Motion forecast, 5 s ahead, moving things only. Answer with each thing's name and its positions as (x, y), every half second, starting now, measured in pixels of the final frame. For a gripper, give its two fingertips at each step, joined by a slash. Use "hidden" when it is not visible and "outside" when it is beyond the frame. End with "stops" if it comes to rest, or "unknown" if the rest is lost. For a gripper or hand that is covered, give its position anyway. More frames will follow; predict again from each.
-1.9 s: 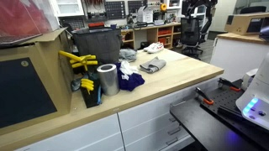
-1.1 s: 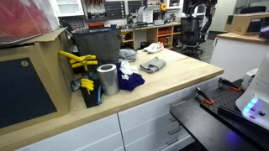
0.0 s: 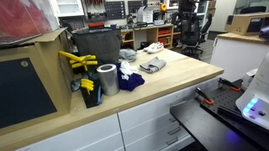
gripper: (188, 32)/(176, 32) (181, 36)/(170, 36) (175, 39)/(165, 40) (175, 40)/(165, 41) (169, 49)/(159, 49) (163, 55)/(153, 55) (157, 56)/(148, 56) (155, 59)/(146, 60) (159, 61)/(151, 61) (157, 62)/(154, 62) (156, 60)/(156, 60)

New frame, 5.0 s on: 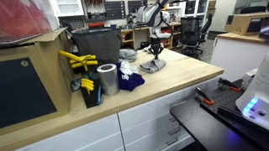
grey towel: (153, 65) (154, 64) (162, 66) (168, 68) (169, 69) (169, 69) (169, 69) (169, 69) (169, 69) (169, 68) (168, 65)
gripper: (156, 60)/(156, 60) (165, 60)/(165, 60) (178, 62)/(177, 62) (185, 60)/(184, 61) (188, 57)/(185, 60) (180, 53)/(173, 56) (173, 55)/(166, 58) (168, 61)/(162, 64) (164, 62)/(162, 63) (164, 60)/(164, 60) (170, 52)/(170, 52)

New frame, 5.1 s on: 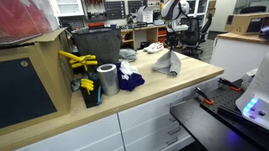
grey towel: (168, 65) (173, 65) (177, 65) (180, 66) (180, 66) (180, 66) (180, 66) (180, 66) (180, 66) (177, 67) (169, 67)
gripper: (171, 51)/(171, 51) (184, 50)/(183, 50) (198, 52)/(197, 52) (203, 52)/(195, 55) (193, 48)/(181, 51) (176, 55)/(170, 55) (167, 62)/(167, 62) (166, 66)/(165, 66) (167, 69)/(166, 69) (162, 69)/(162, 69) (154, 68)/(154, 68)

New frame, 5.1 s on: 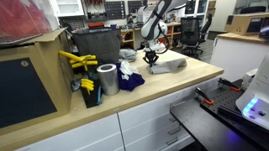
grey towel: (167, 67) (159, 66) (159, 66) (159, 66) (159, 66) (159, 66) (159, 66) (159, 66) (159, 65) (161, 64) (166, 63)
gripper: (151, 68)/(151, 68) (143, 67)/(143, 67) (149, 63)/(143, 64) (159, 57)/(149, 58) (162, 57)/(153, 58) (161, 58)/(153, 59) (158, 61)/(151, 62) (155, 62)/(153, 62) (155, 56)/(155, 56) (165, 52)/(164, 52) (179, 49)/(179, 49)

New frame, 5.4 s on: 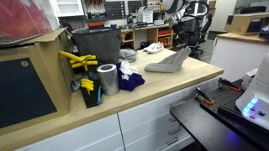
grey towel: (170, 62) (172, 65) (173, 67) stops
gripper: (186, 48)/(186, 48) (192, 50)/(191, 50) (192, 49)/(189, 51) (186, 48)/(179, 49) (180, 54)/(173, 55) (176, 59)/(170, 60) (172, 63)/(168, 63) (170, 63)/(169, 63) (170, 61)/(168, 61) (172, 59)/(167, 59) (173, 60)/(168, 61)

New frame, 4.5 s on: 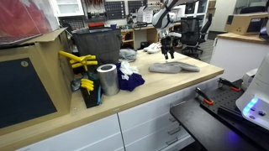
grey towel: (173, 67) (173, 67) (173, 67) (173, 67) (170, 66) (164, 65) (161, 67) (159, 69) (160, 68) (163, 68) (165, 69)
gripper: (173, 59)/(167, 59) (173, 60)/(168, 62) (173, 63)/(170, 64) (173, 65)/(172, 65) (169, 59)/(168, 59) (159, 54)/(158, 54) (159, 59)/(159, 59) (164, 58)/(164, 58) (168, 56)/(168, 56) (172, 56)/(173, 56) (174, 57)/(178, 53)

